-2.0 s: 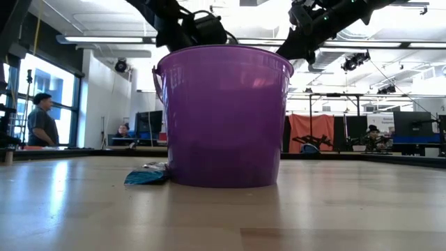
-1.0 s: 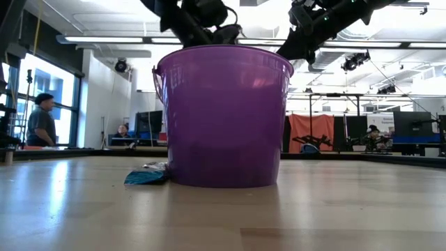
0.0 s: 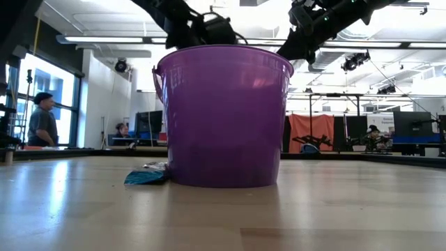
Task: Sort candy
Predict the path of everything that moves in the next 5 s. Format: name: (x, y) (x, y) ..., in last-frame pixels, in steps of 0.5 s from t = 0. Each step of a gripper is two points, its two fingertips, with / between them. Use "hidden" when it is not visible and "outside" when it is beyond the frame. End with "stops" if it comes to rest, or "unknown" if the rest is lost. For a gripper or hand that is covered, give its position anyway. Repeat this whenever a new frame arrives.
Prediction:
purple plastic bucket: (224, 114) (224, 114) (224, 114) (224, 114) (226, 114) (228, 114) (230, 114) (236, 115) (240, 116) stops
blue and silver wrapped candy: (148, 174) (148, 174) (148, 174) (148, 174) (151, 174) (154, 175) (157, 175) (143, 172) (155, 136) (203, 53) hidden
robot's left gripper: (228, 116)/(229, 116) (229, 122)/(229, 122) (222, 73)/(222, 73) (146, 82)/(146, 82) (72, 119)/(72, 119) (104, 164)/(110, 154) (146, 183)/(161, 169) (154, 187)/(155, 186) (108, 137)/(108, 137) (186, 19)/(186, 19) (239, 35)/(239, 35)

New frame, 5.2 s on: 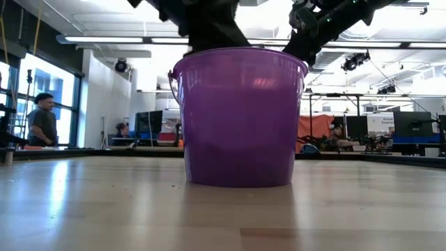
robot's left gripper: (247, 53)/(247, 53) (235, 78)/(235, 78) (218, 81)/(218, 81) (217, 89)/(218, 87) (216, 81)/(221, 70) (219, 21)/(219, 19) (198, 40)/(198, 40) (173, 50)/(173, 50) (150, 63)/(150, 63) (127, 63)/(127, 63) (116, 73)/(116, 73)
robot's right gripper: (274, 63)/(274, 63) (274, 63)/(274, 63) (274, 63)/(274, 63) (274, 63)/(274, 63) (274, 63)/(274, 63) (274, 63)/(274, 63) (269, 63)/(269, 63) (278, 54)/(278, 54) (289, 39)/(289, 39) (296, 28)/(296, 28) (310, 40)/(310, 40)

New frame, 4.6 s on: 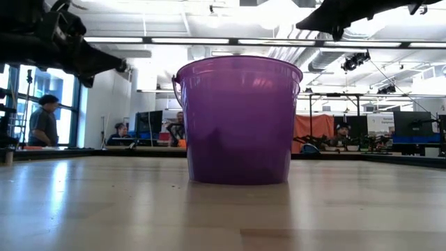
robot's left gripper: (122, 63)/(122, 63) (116, 70)/(116, 70) (117, 79)/(117, 79) (119, 74)/(119, 74) (123, 74)/(123, 74) stops
robot's right gripper: (296, 26)/(296, 26) (322, 41)/(322, 41) (338, 61)/(338, 61) (337, 75)/(337, 75) stops

